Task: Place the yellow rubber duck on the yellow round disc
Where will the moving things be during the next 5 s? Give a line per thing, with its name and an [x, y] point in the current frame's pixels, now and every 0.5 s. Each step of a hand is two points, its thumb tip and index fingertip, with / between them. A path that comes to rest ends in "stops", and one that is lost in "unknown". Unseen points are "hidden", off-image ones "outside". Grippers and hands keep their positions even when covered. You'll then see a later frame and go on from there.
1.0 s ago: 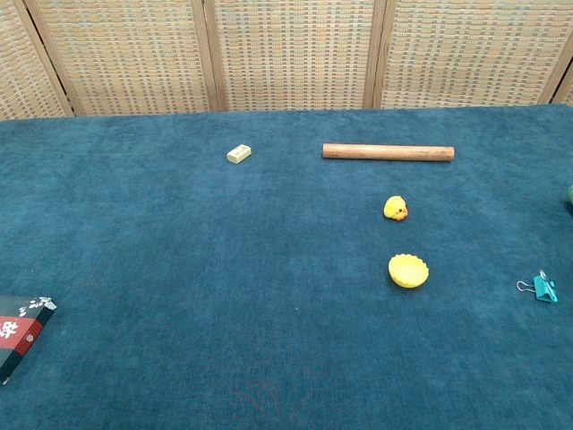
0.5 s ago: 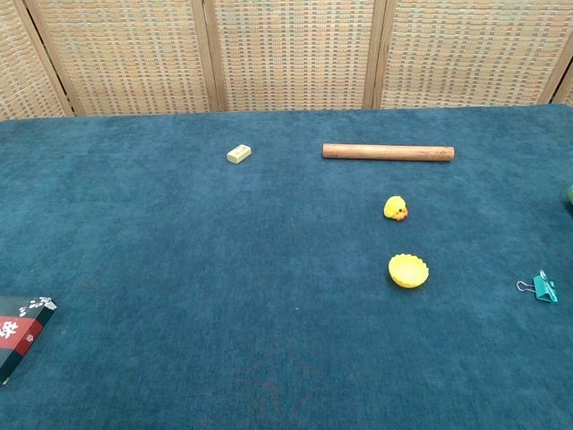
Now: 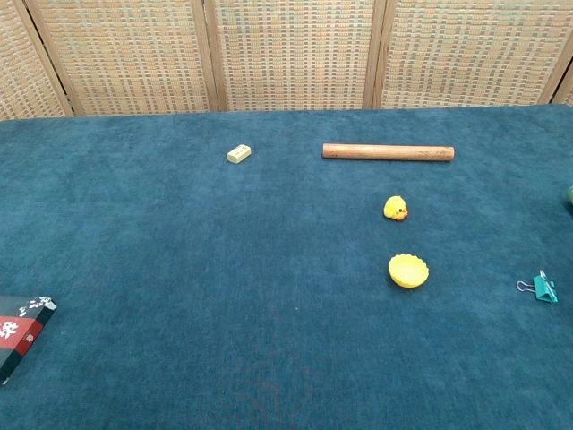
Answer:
yellow rubber duck: [396, 209] [396, 209] [396, 209] [396, 209] [396, 209] [396, 209] [396, 209] [394, 210] [385, 207] [395, 216] [407, 245]
five-fingered robot hand: outside [500, 174]/[467, 116] [398, 208]/[373, 169] [386, 215]/[365, 184] [398, 217]/[379, 190] [405, 219]/[389, 193] [403, 222]/[391, 197] [403, 221]/[394, 198] [395, 219]/[384, 195] [406, 228]/[394, 202] [420, 259]/[406, 231]

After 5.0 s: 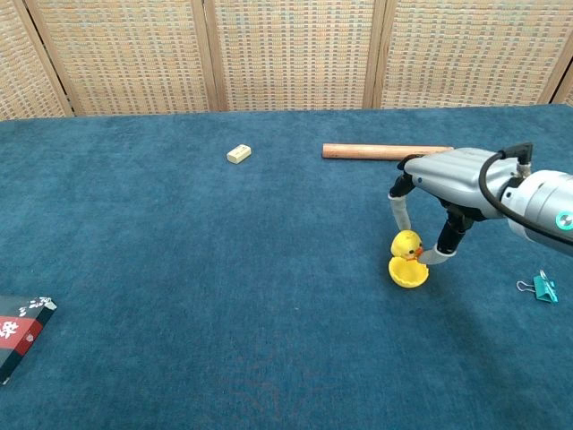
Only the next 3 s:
yellow rubber duck: [407, 245] [406, 259] [404, 264] [406, 260] [406, 260] [406, 266] [407, 266]
five-fingered robot hand: [420, 259]/[406, 231] [418, 272]/[403, 244] [415, 277]/[401, 249] [416, 275]/[397, 245] [416, 272]/[394, 241] [421, 260]/[392, 220] [429, 241]/[390, 188]

